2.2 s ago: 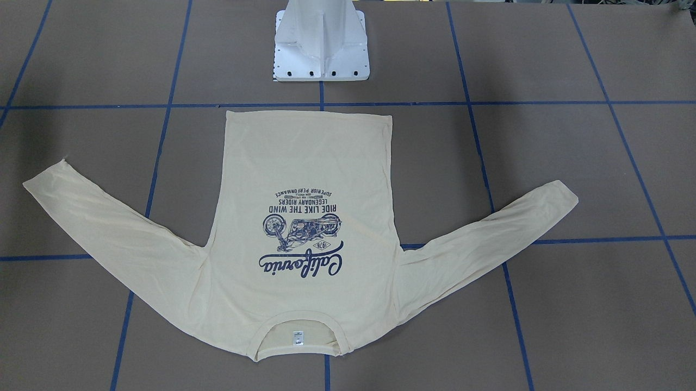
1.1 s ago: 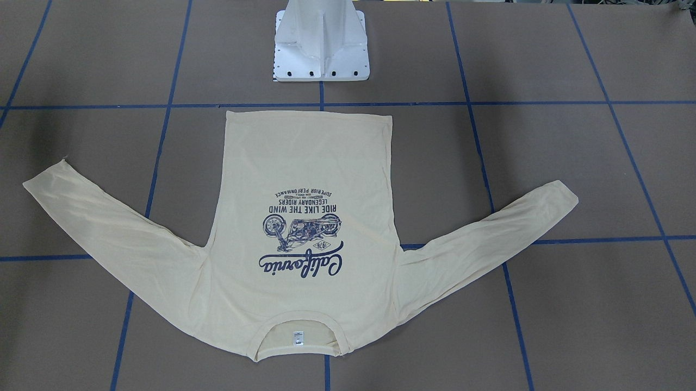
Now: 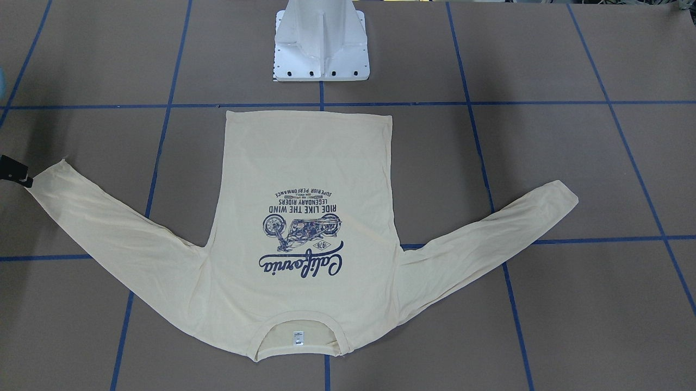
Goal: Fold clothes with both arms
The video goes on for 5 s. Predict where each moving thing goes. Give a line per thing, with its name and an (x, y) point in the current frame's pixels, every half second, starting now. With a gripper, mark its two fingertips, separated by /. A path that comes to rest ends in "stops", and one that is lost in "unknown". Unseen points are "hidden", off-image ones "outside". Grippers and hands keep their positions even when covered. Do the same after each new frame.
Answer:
cream long-sleeve printed shirt: (301, 245) (301, 245) (301, 245) (301, 245) (301, 245) (301, 245) (304, 246) (310, 247) (318, 248) (322, 248) (325, 247)
robot's right gripper: (31, 184)/outside (36, 183)/(3, 186) (40, 181)/(9, 184) (36, 182)/(17, 183) (28, 183)/(28, 183) (40, 180)/(40, 180) (95, 196)/(94, 196) (193, 217)/(193, 217) (292, 236)/(292, 236) (373, 238)/(372, 238) (415, 241)/(414, 241)

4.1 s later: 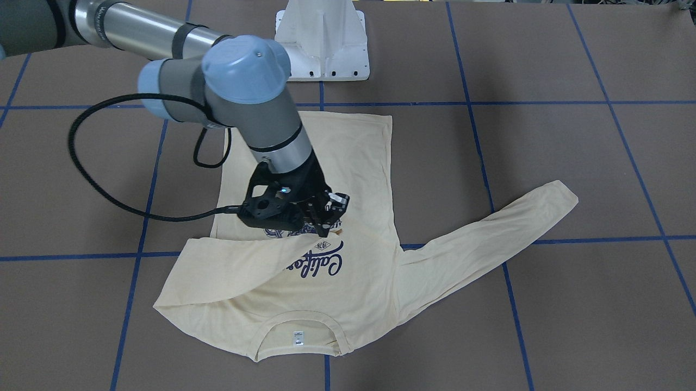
robot's left gripper: outside outside outside outside (684, 165)/(647, 155) (614, 196)/(584, 189) (593, 200)/(566, 194) (586, 203)/(564, 198) (582, 206)/(565, 202) stops
robot's right gripper: (321, 235)/(321, 235) (385, 239)/(385, 239) (425, 243)/(419, 243) (459, 234)/(420, 230) (361, 216)/(320, 207) (230, 214)/(192, 205) (172, 211)/(135, 204) (163, 207)/(126, 200) stops

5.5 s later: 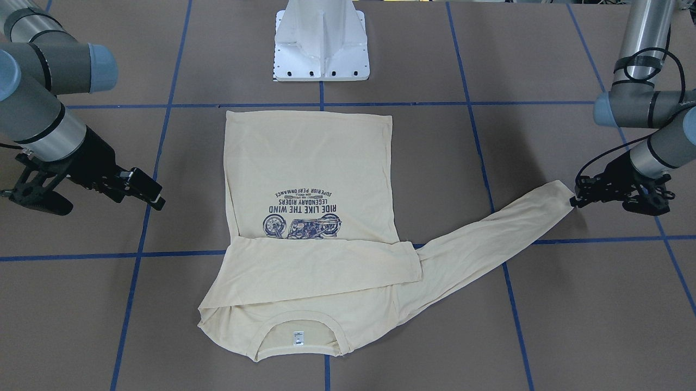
cream long-sleeve printed shirt: (328, 245) (326, 245) (324, 245) (318, 243) (312, 241) stops
robot's left gripper: (578, 205)/(569, 204) (560, 200)/(560, 200) (489, 199)/(489, 199) (359, 201)/(359, 201) (256, 215)/(256, 216) (230, 219)/(230, 219) (221, 224)/(220, 225) (233, 217)/(199, 223) (286, 201)/(252, 201) (367, 184)/(336, 176) (392, 189)/(361, 182)
robot's right gripper: (162, 207)/(125, 200) (161, 207)/(124, 200) (128, 208)/(90, 202) (90, 208)/(49, 203) (80, 208)/(40, 204) (79, 208)/(39, 204) (79, 211)/(39, 207) (114, 207)/(77, 203) (193, 179)/(163, 173) (228, 144)/(203, 137) (233, 128)/(209, 120)

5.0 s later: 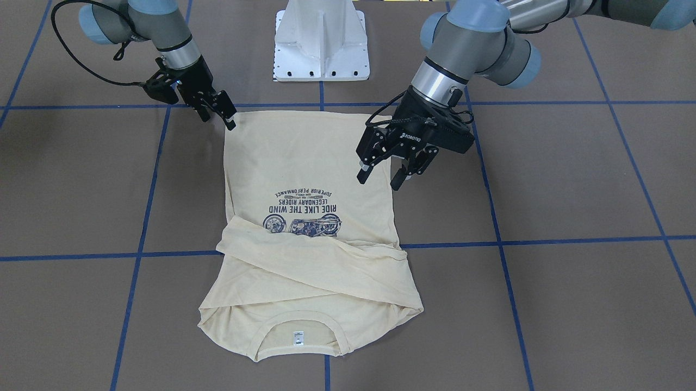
robot's left gripper: (392, 189)/(361, 182) (393, 188)/(362, 181) (399, 190)/(369, 183) (403, 190)/(373, 185) (407, 191)/(377, 186) (408, 190)/(378, 184) (409, 189)/(378, 184) (408, 175)/(379, 170) (410, 138)/(386, 138) (407, 107)/(385, 111) (392, 104)/(368, 108)
robot's right gripper: (232, 129)/(209, 121) (236, 115)/(214, 106) (239, 111)/(221, 104) (238, 111)/(224, 105) (237, 112)/(223, 106) (236, 113)/(223, 108) (233, 110)/(233, 110) (232, 109)/(232, 109) (234, 105)/(234, 105) stops

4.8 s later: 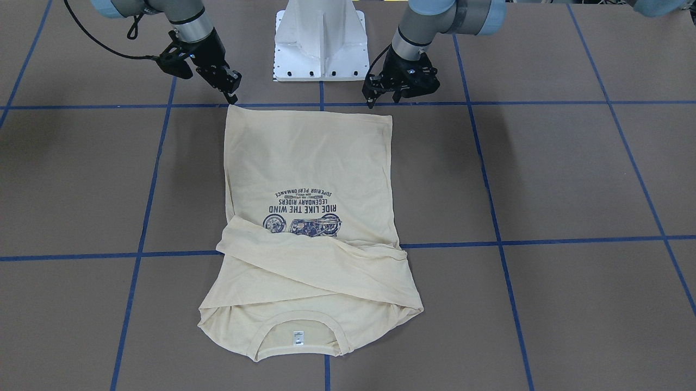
cream long-sleeve printed shirt: (310, 239) (310, 239) (310, 239) (310, 239) (310, 239) (310, 239) (310, 230) (311, 203) (311, 210) (310, 224) (310, 237)
robot's left gripper: (394, 103)/(370, 107) (394, 107)/(371, 112) (397, 112)/(375, 117) (396, 114)/(377, 119) (396, 116)/(379, 121) (388, 118)/(386, 119) (384, 98)/(384, 98) (386, 70)/(386, 70) (385, 65)/(385, 65) (387, 130)/(387, 130) (413, 194)/(413, 194)
robot's right gripper: (234, 103)/(234, 103) (234, 104)/(234, 104) (234, 104)/(234, 104) (233, 104)/(233, 104) (233, 104)/(233, 104) (233, 104)/(233, 104) (229, 95)/(229, 95) (231, 66)/(231, 66) (221, 64)/(221, 64) (207, 121)/(207, 121) (177, 191)/(177, 191)

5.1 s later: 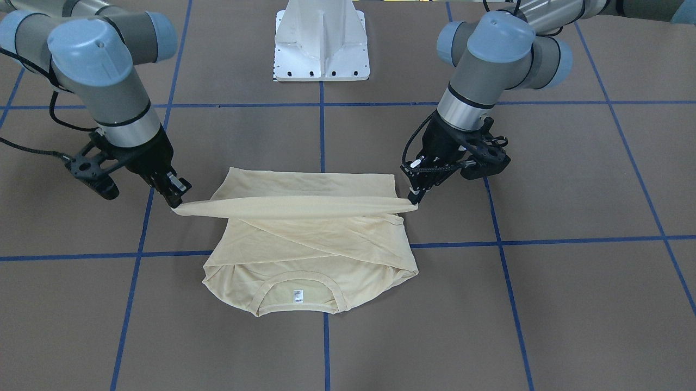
cream long-sleeve printed shirt: (310, 240) (310, 243) (310, 246) (309, 246) (308, 247) (308, 248) (308, 248) (308, 248) (304, 238) (291, 206) (278, 174)
robot's left gripper: (413, 201)/(413, 201) (412, 255)/(412, 255) (414, 287)/(414, 287) (417, 290)/(416, 291) (425, 285)/(408, 290) (432, 272)/(415, 276) (439, 270)/(423, 274) (441, 269)/(425, 273) (443, 269)/(427, 272) (439, 266)/(423, 269) (429, 246)/(413, 247)
robot's right gripper: (177, 203)/(177, 203) (195, 260)/(195, 260) (198, 283)/(198, 283) (202, 287)/(202, 286) (212, 288)/(196, 276) (214, 225)/(193, 206) (234, 199)/(217, 181) (239, 194)/(223, 179) (238, 190)/(230, 183) (233, 158)/(233, 158) (248, 90)/(247, 90)

